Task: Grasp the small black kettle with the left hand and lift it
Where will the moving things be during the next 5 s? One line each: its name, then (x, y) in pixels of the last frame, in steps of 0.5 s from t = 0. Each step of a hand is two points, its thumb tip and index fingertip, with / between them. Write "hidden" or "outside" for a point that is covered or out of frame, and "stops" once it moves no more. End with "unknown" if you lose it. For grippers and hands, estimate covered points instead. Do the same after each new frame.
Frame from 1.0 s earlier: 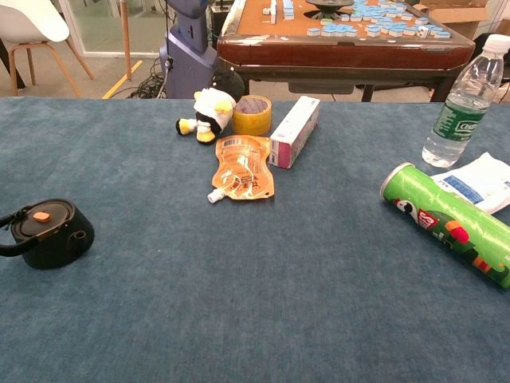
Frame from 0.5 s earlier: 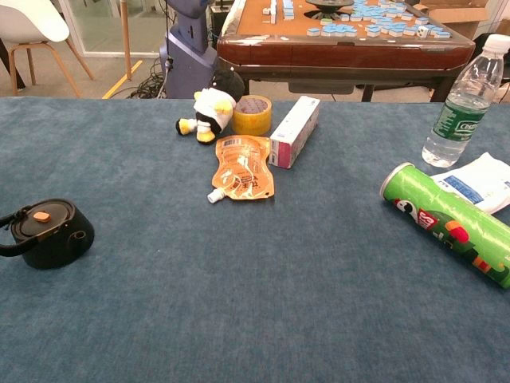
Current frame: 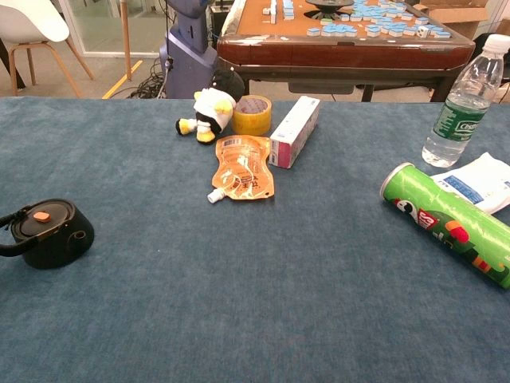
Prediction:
small black kettle: (48, 234) (48, 234) (48, 234) (48, 234) (48, 234) (48, 234) (48, 234) (47, 235) (47, 235) (46, 236) (44, 244)
left robot hand: outside (0, 247)/(6, 205) (0, 266)/(17, 229) (0, 278)/(22, 242) (0, 281)/(19, 244) (0, 286)/(17, 250) (0, 291)/(16, 257) (0, 295)/(15, 266) (0, 298)/(11, 273) (8, 294)/(0, 273) (36, 270)/(0, 257)

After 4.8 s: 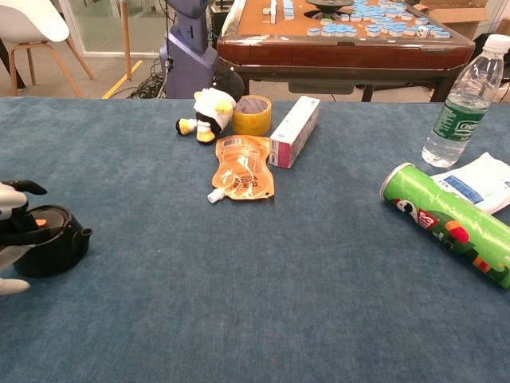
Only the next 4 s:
small black kettle: (46, 240) (40, 250) (31, 230) (23, 206) (18, 197) stops
left robot hand: (28, 286)/(0, 266) (48, 246)/(0, 243) (49, 200)/(0, 208) (42, 168)/(0, 181) (34, 162)/(0, 172) (31, 165)/(0, 171) stops

